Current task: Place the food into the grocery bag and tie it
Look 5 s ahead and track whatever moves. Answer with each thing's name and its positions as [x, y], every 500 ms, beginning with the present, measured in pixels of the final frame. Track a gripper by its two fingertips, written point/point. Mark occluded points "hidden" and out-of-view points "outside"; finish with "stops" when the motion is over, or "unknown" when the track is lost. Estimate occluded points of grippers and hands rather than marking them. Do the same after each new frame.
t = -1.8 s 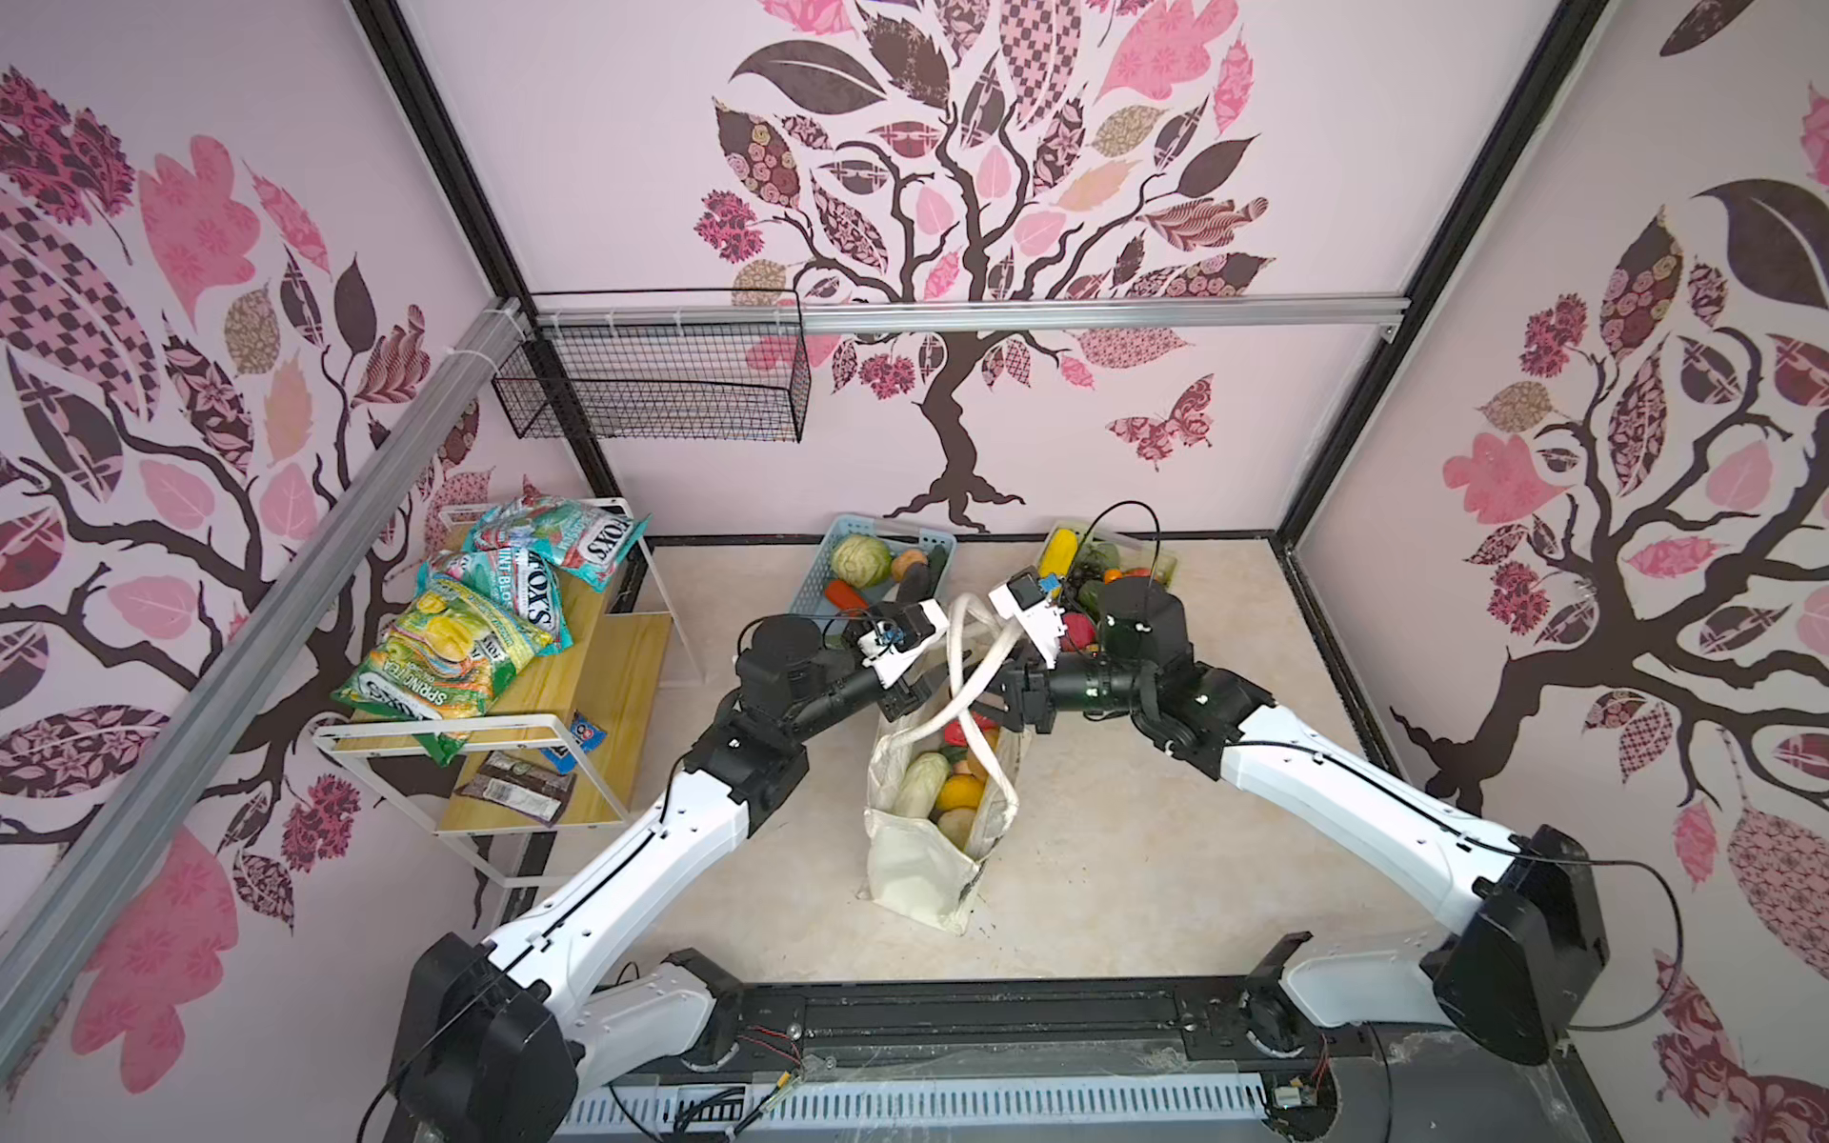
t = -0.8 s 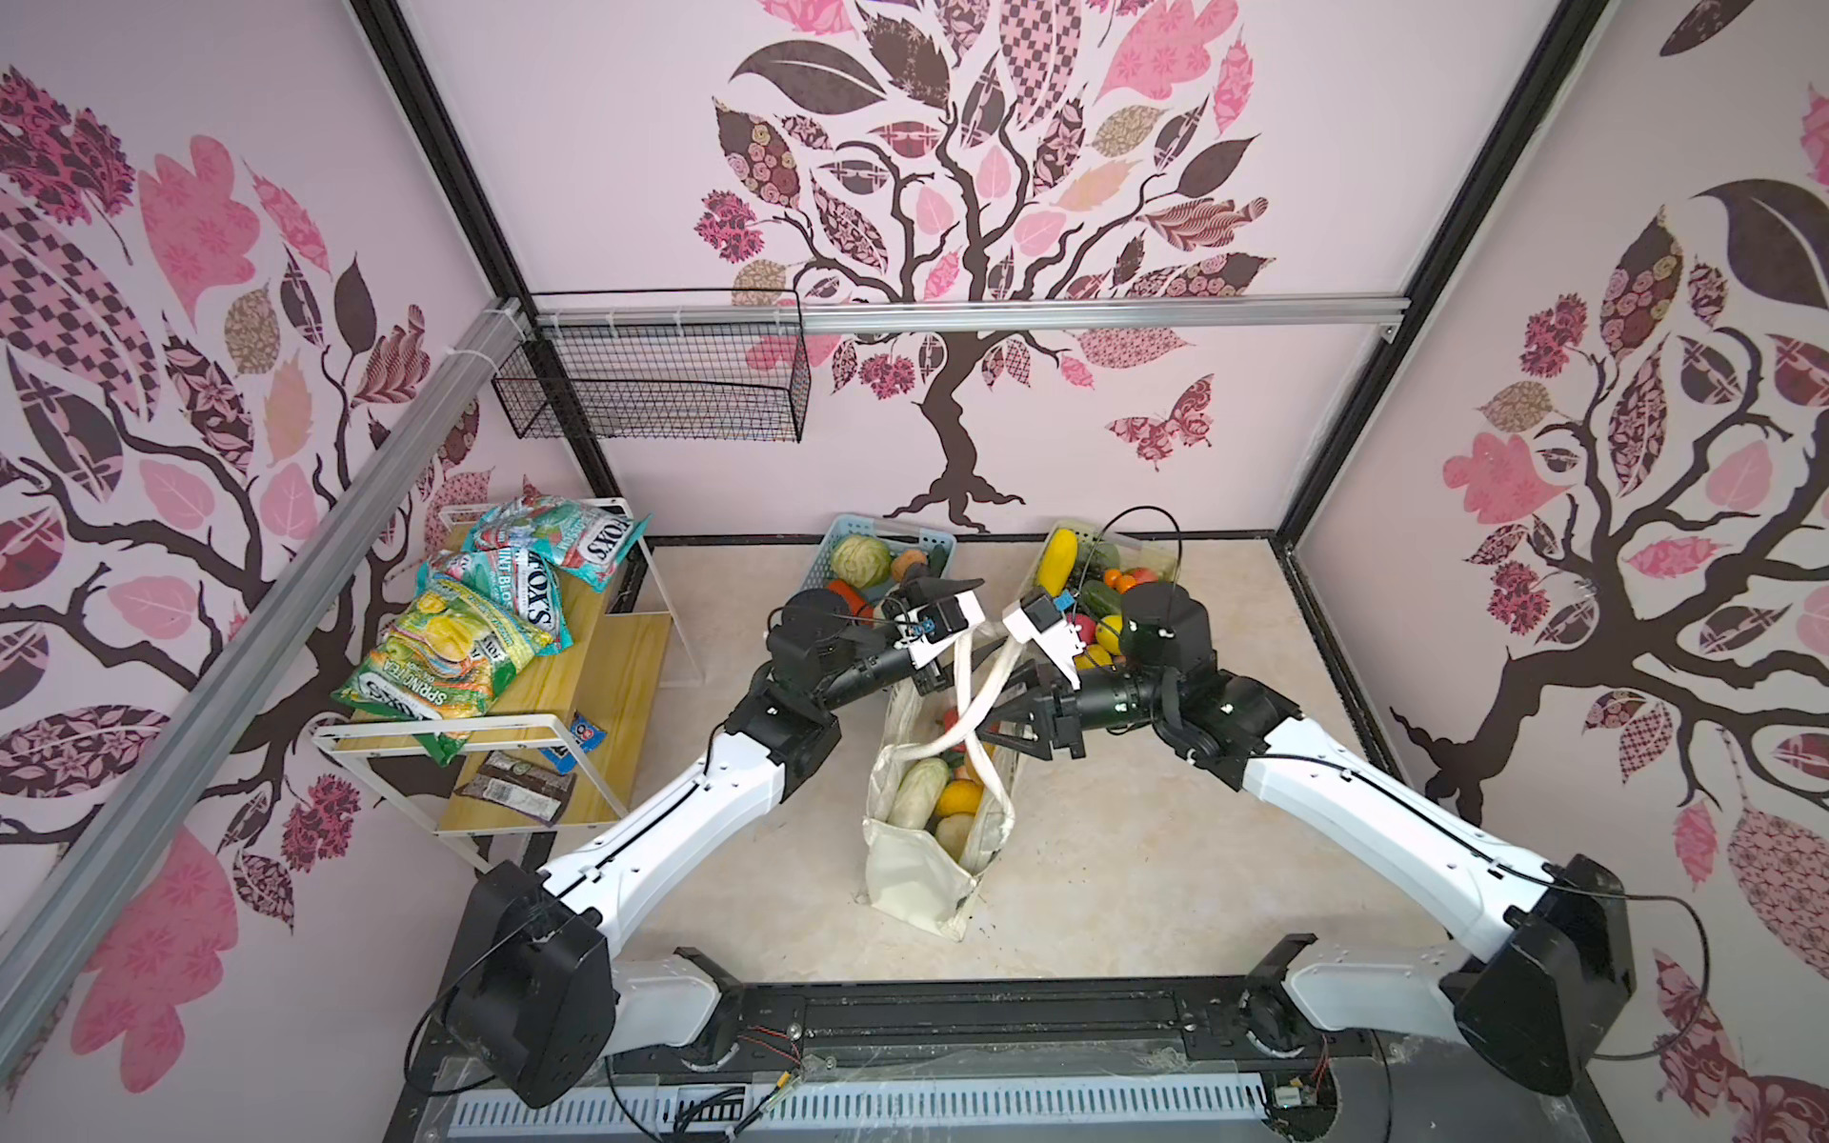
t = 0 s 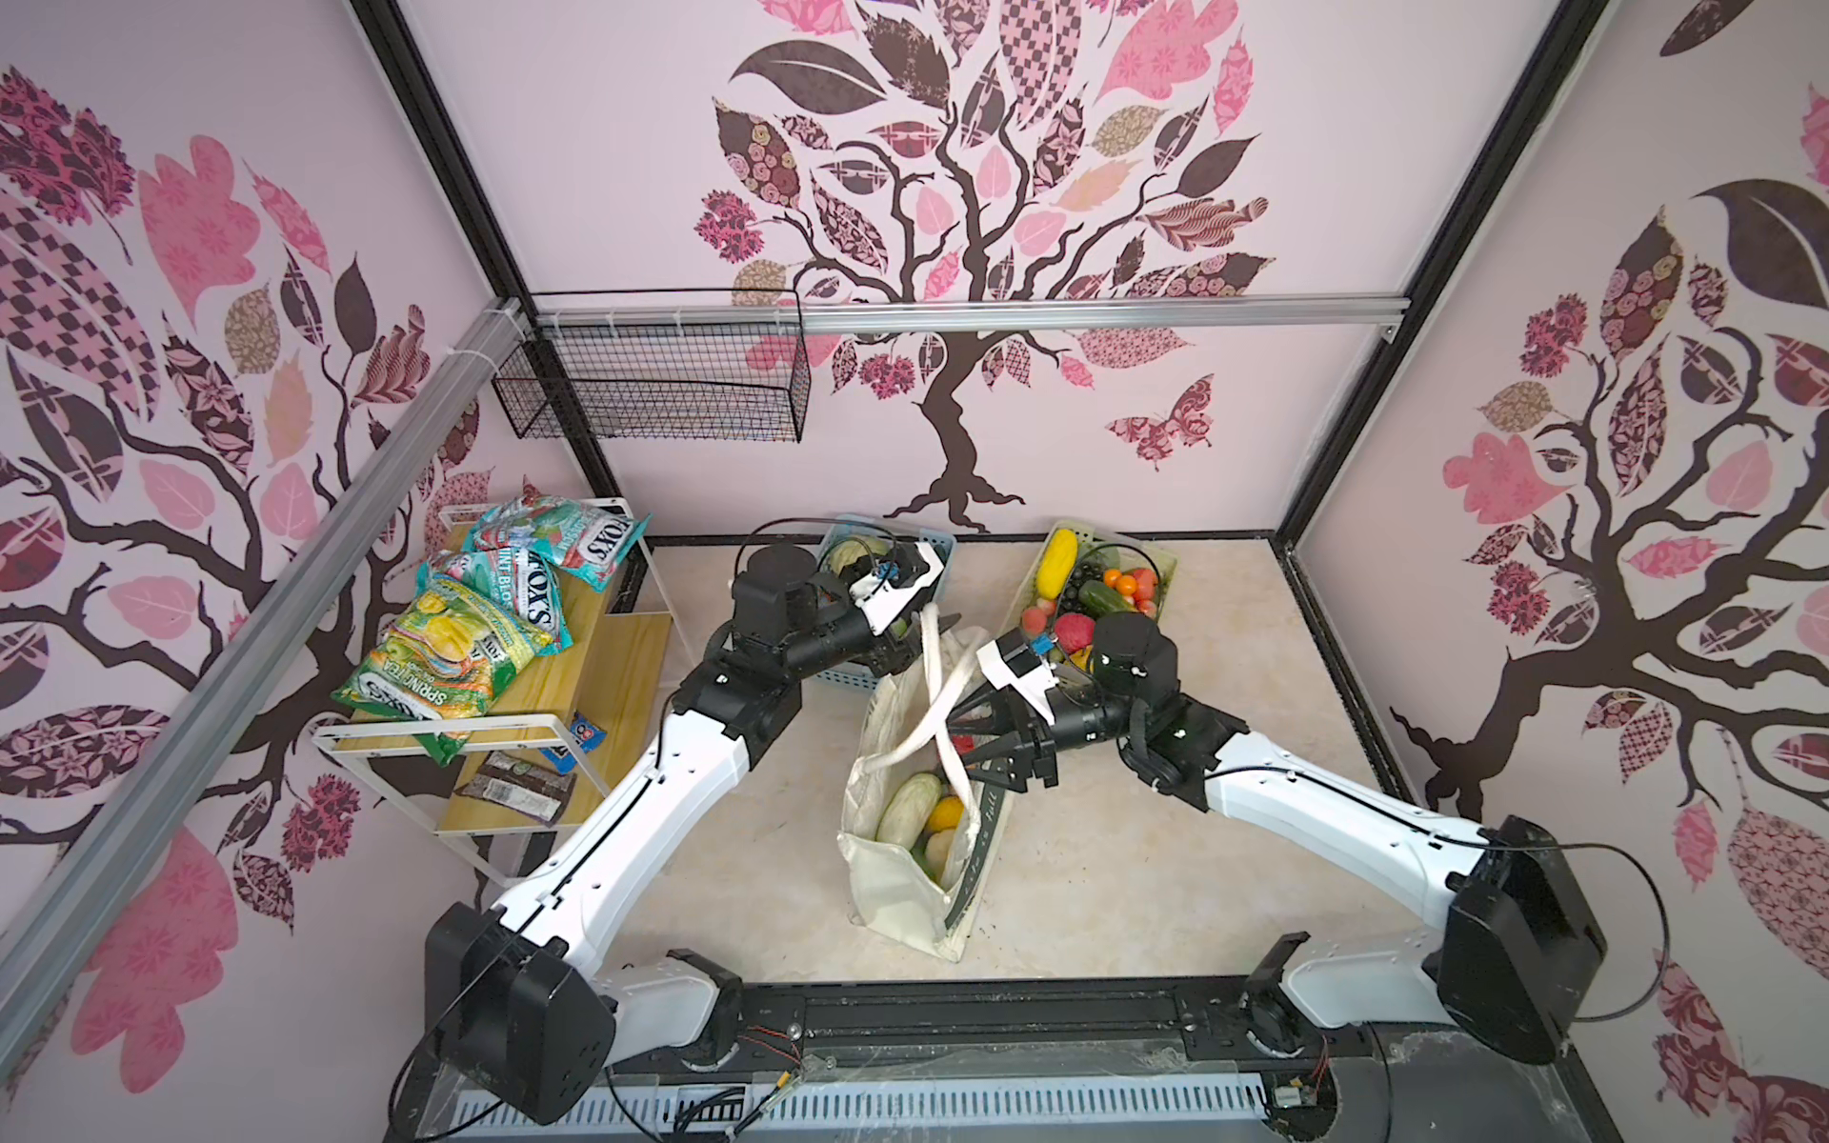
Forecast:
robot's left gripper: [928, 568]/[958, 616] [888, 592]/[930, 641] [874, 620]/[914, 648] [863, 621]/[922, 665] [805, 623]/[846, 640] [841, 675]/[878, 713] [875, 743]/[901, 796] [887, 744]/[896, 758] [906, 742]/[908, 746] [897, 733]/[900, 737] [881, 708]/[884, 711]
robot's right gripper: [944, 771]/[935, 731] [936, 770]/[925, 731] [935, 770]/[926, 731] [932, 765]/[923, 726] [926, 758]/[918, 719] [926, 763]/[919, 724] [920, 738]/[922, 702] [915, 724]/[920, 690] [916, 731]/[924, 699] [901, 744]/[904, 708] [930, 749]/[942, 712]

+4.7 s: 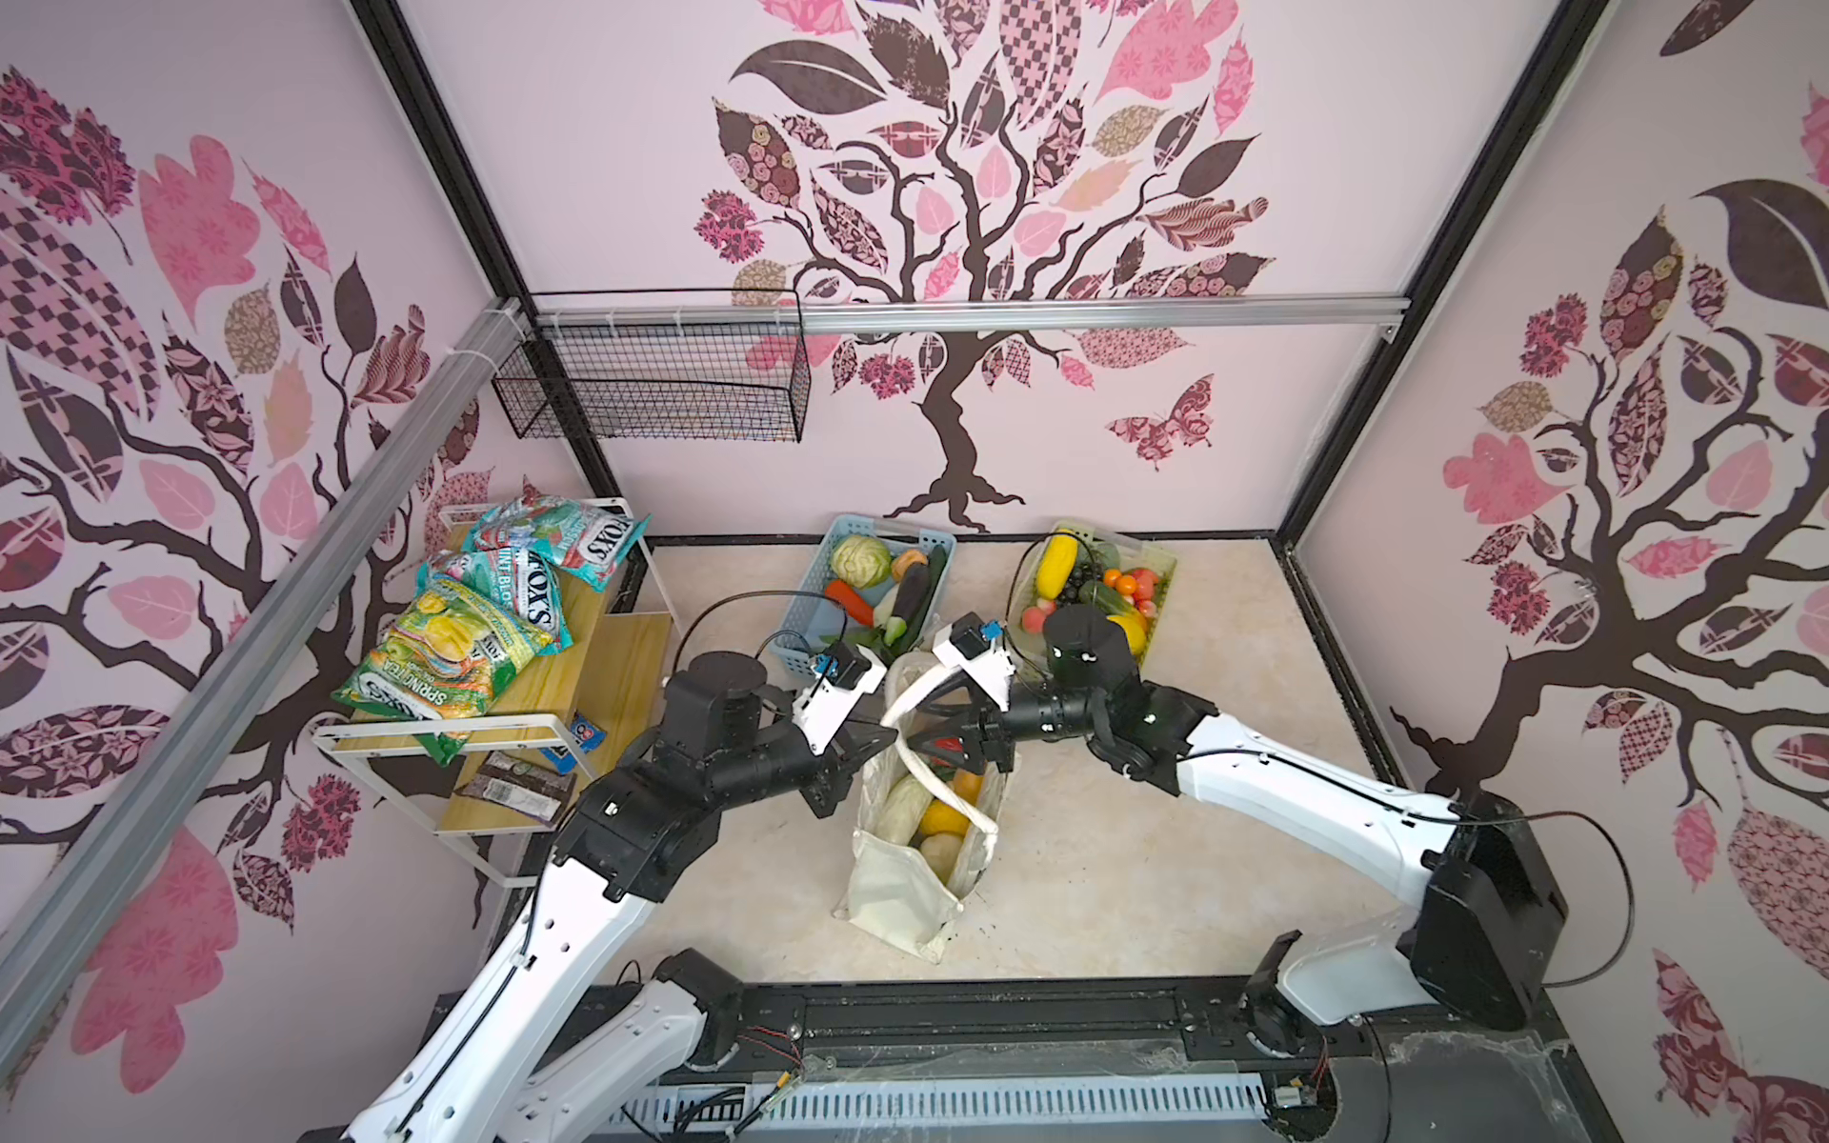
cream canvas tote bag: [926, 809] [923, 797] [921, 786] [919, 783] [915, 789] [906, 809] [896, 805] stops
robot's left gripper: [892, 730]/[895, 733] [882, 702]/[885, 704] [887, 704]/[890, 706] [883, 709]/[886, 712] [888, 725]/[891, 729] [909, 744]/[912, 749] [875, 714]/[907, 755] [842, 681]/[881, 720] [803, 617]/[852, 629] [823, 661]/[862, 667] [860, 685]/[881, 689]
robot's right gripper: [908, 744]/[916, 709] [927, 763]/[942, 726] [923, 768]/[932, 751] [930, 760]/[934, 746] [940, 758]/[944, 742] [940, 767]/[945, 751] [941, 756]/[951, 734] [921, 740]/[934, 715] [906, 695]/[923, 670] stops

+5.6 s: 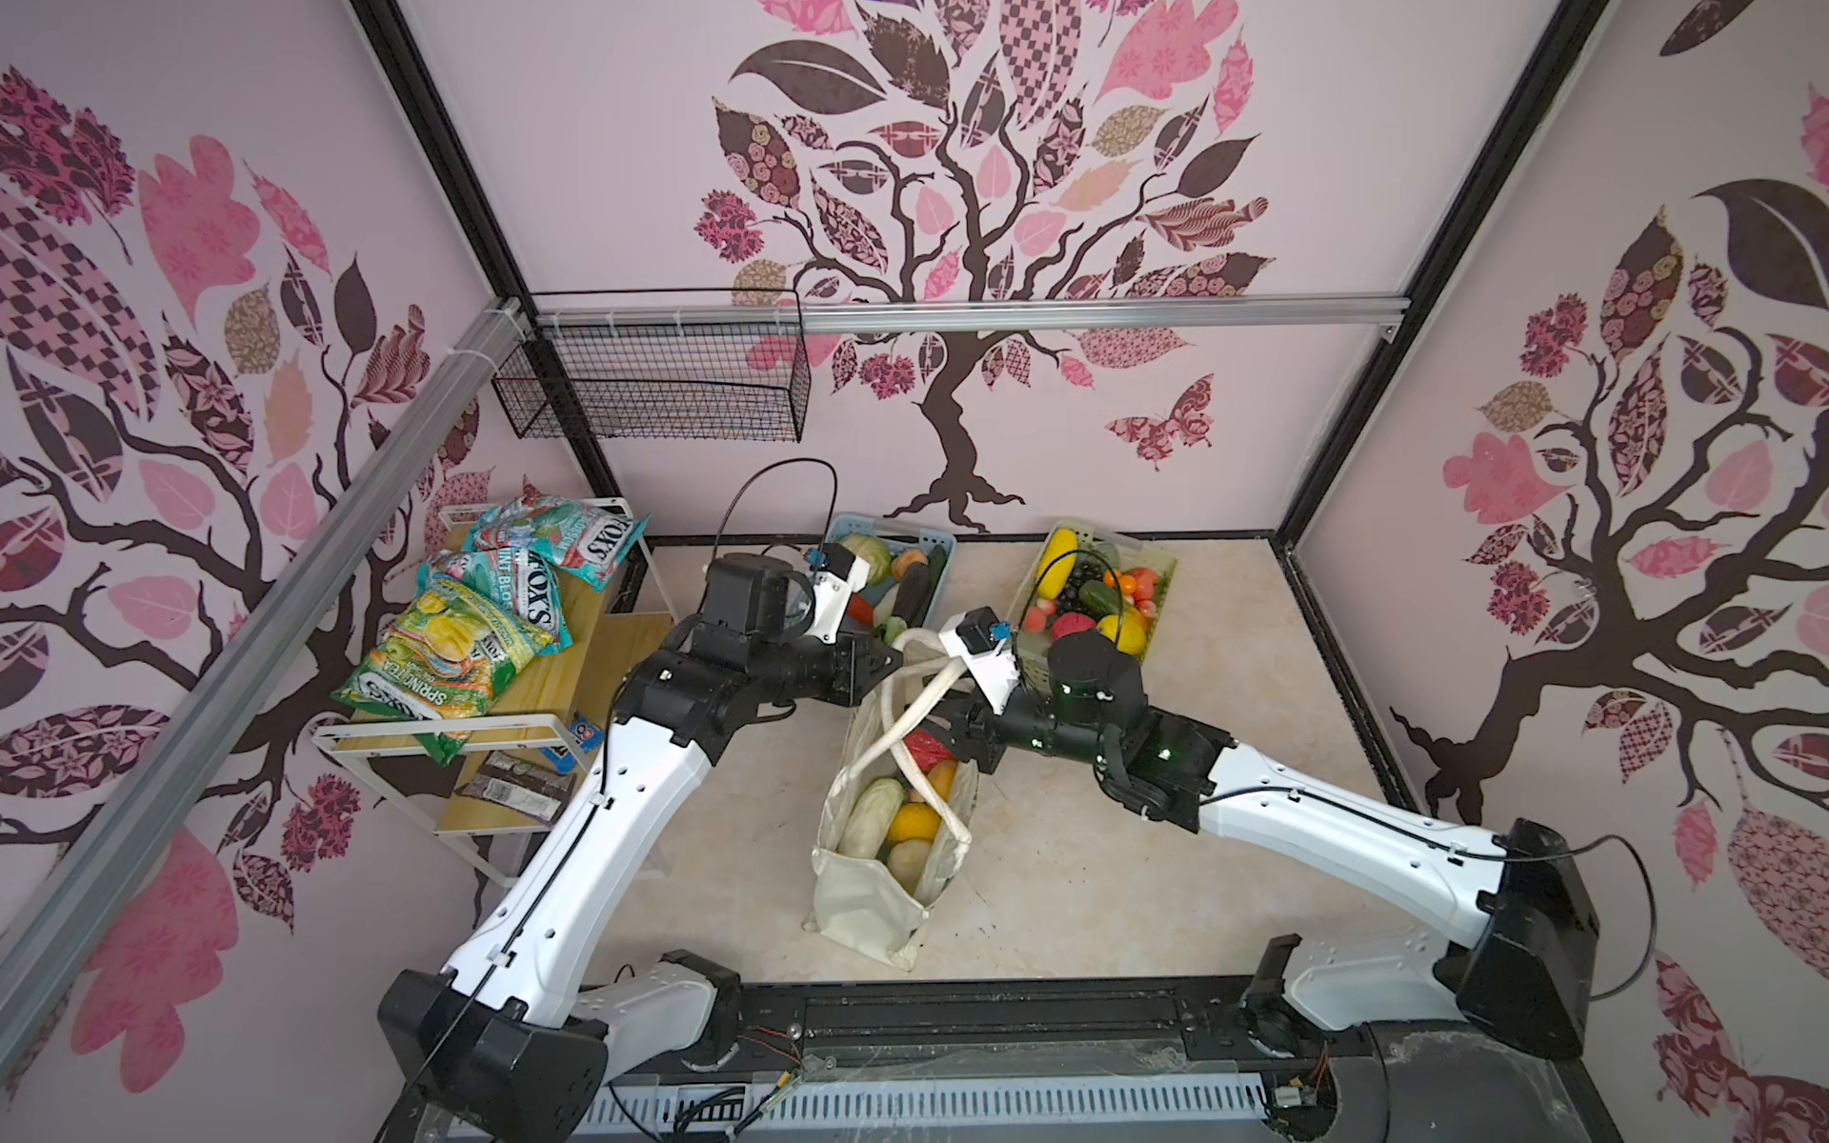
cream canvas tote bag: [895, 803] [904, 776] [918, 774] [915, 789] [899, 798] [897, 811] [889, 825] [889, 822] [902, 784] [973, 715] [982, 717]
robot's left gripper: [896, 659]/[898, 659] [951, 604]/[953, 605] [977, 603]/[979, 604] [966, 605]/[968, 606] [954, 613]/[956, 614] [919, 636]/[921, 638] [915, 653]/[917, 654] [906, 653]/[908, 654] [851, 625]/[853, 626] [845, 671]/[848, 671] [850, 695]/[852, 695]
robot's right gripper: [907, 707]/[925, 682] [934, 693]/[952, 667] [905, 745]/[914, 696] [859, 739]/[870, 684] [841, 741]/[851, 687] [832, 745]/[833, 697] [830, 770]/[825, 737] [816, 749]/[815, 746] [888, 697]/[889, 695] [1076, 655]/[1078, 655] [1119, 684]/[1121, 686]

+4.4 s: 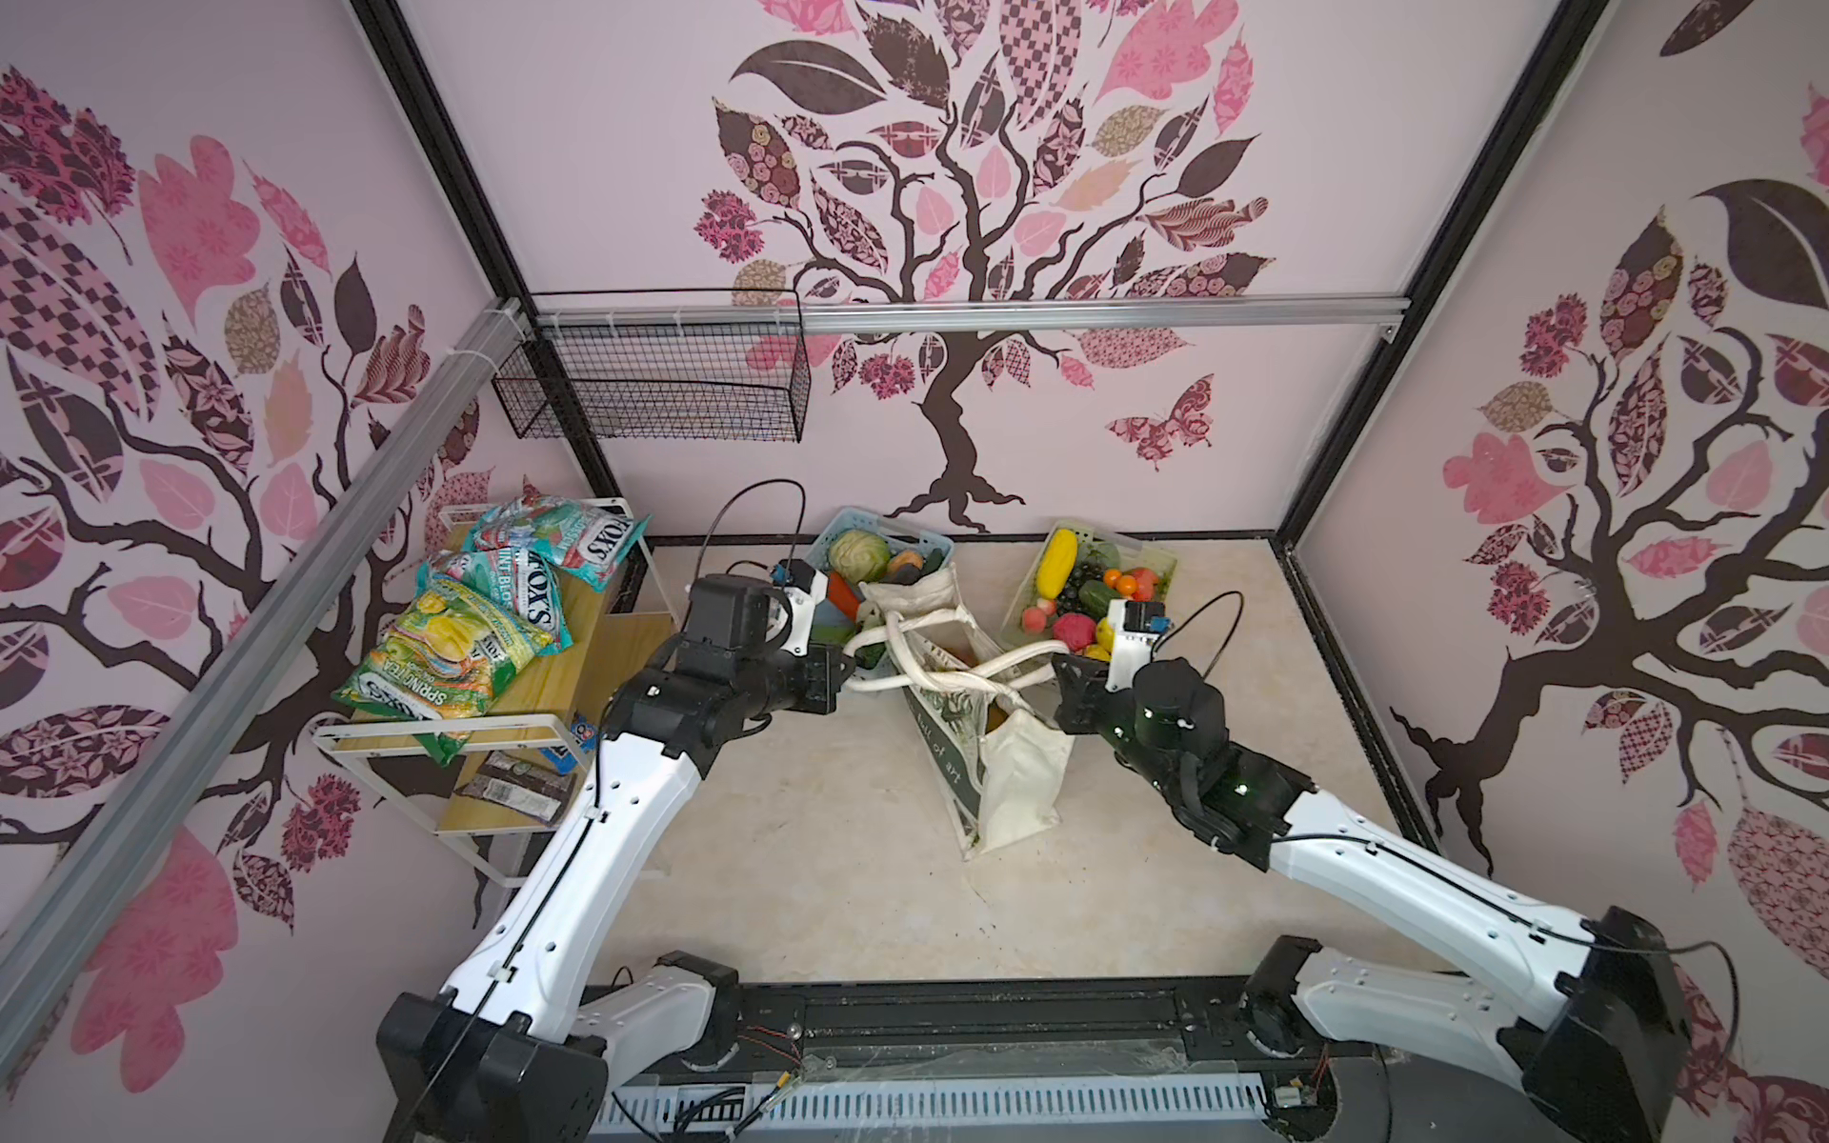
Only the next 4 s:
robot's left gripper: [844, 664]/[846, 664] [849, 692]/[851, 692] [837, 690]/[857, 688] [786, 642]/[849, 633] [714, 643]/[788, 631] [704, 692]/[774, 687] stops
robot's right gripper: [1059, 654]/[1061, 655] [1119, 680]/[1122, 681] [1116, 675]/[1122, 678] [1106, 640]/[1158, 648] [1148, 631]/[1221, 646] [1219, 652]/[1290, 678] [1194, 688]/[1262, 706] stops

